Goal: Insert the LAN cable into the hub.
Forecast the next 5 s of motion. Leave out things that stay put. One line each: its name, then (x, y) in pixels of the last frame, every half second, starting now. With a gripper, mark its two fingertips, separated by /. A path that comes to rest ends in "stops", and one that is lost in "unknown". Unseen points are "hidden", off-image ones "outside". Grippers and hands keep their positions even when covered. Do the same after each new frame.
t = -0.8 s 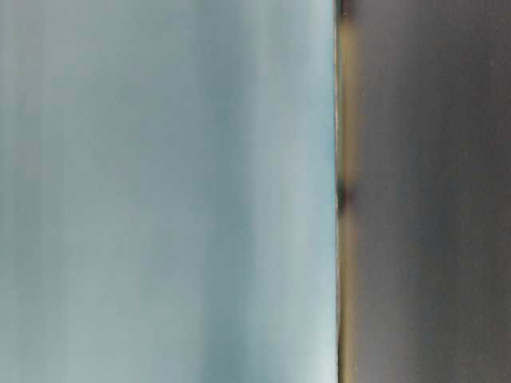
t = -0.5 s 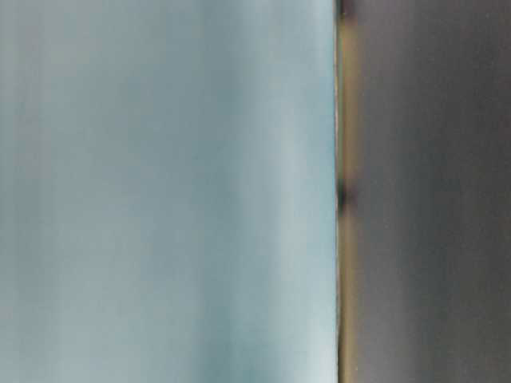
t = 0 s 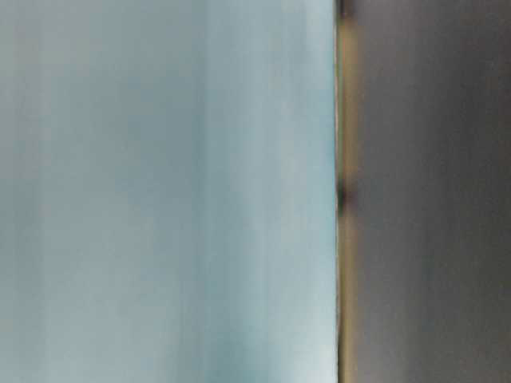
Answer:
grey Anker USB hub: hidden hidden hidden hidden hidden hidden (457, 346) (449, 348) (440, 348) (430, 341) (411, 310)
left gripper: outside outside outside outside (509, 353)/(509, 377) (509, 342)/(509, 360) (457, 346)/(483, 361) (435, 350)/(467, 363) (425, 348)/(458, 362) (414, 340)/(447, 357) (396, 310)/(428, 328)
right gripper: outside outside (330, 34)/(350, 13) (327, 32)/(347, 11) (325, 28)/(343, 7) (333, 23)/(351, 4) (401, 50)/(427, 27) (491, 115)/(497, 95) (509, 132)/(509, 117) (508, 132)/(509, 123) (486, 132)/(509, 134)

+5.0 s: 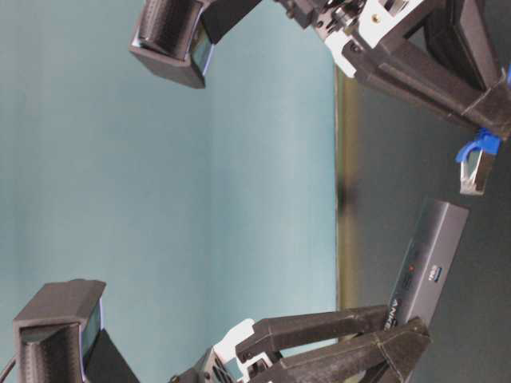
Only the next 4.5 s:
grey Anker USB hub: (410, 310) (417, 307) (420, 303) (421, 299) (430, 295) (438, 291) (442, 285) (449, 291) (455, 291) (459, 286)
blue LAN cable: (490, 132) (490, 128) (490, 119) (489, 108) (488, 102) (487, 95) (484, 88) (494, 97) (498, 102) (499, 108)
left gripper: (396, 310)/(428, 328) (402, 307)/(435, 325) (405, 303)/(438, 320) (407, 296)/(441, 312) (417, 288)/(451, 305) (425, 281)/(459, 297) (428, 277)/(463, 293) (438, 283)/(474, 299) (444, 285)/(480, 299) (448, 280)/(485, 294)
right gripper: (486, 132)/(509, 134) (481, 138)/(508, 140) (476, 142)/(504, 144) (471, 143)/(500, 144) (469, 144)/(497, 146) (466, 143)/(494, 143) (454, 126)/(488, 118) (431, 90)/(471, 73) (406, 62)/(439, 33) (400, 61)/(430, 30)

